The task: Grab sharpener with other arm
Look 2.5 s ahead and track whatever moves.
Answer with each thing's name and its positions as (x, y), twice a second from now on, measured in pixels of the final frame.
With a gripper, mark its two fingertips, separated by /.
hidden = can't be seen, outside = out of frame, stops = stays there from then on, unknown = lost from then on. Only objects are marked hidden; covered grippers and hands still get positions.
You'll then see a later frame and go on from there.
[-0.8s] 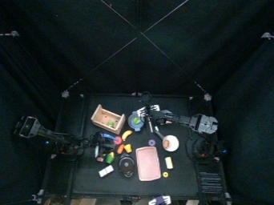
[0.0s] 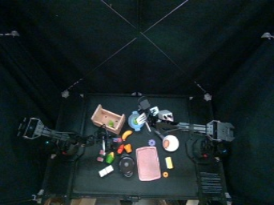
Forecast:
robot's left gripper: (119, 136)/(120, 144) (129, 128)/(132, 136) (138, 128)/(141, 135) (145, 123)/(149, 131) (150, 124)/(153, 132) (151, 126)/(153, 130)
robot's right gripper: (137, 111)/(141, 109) (142, 119)/(145, 116) (148, 121)/(152, 118) stops

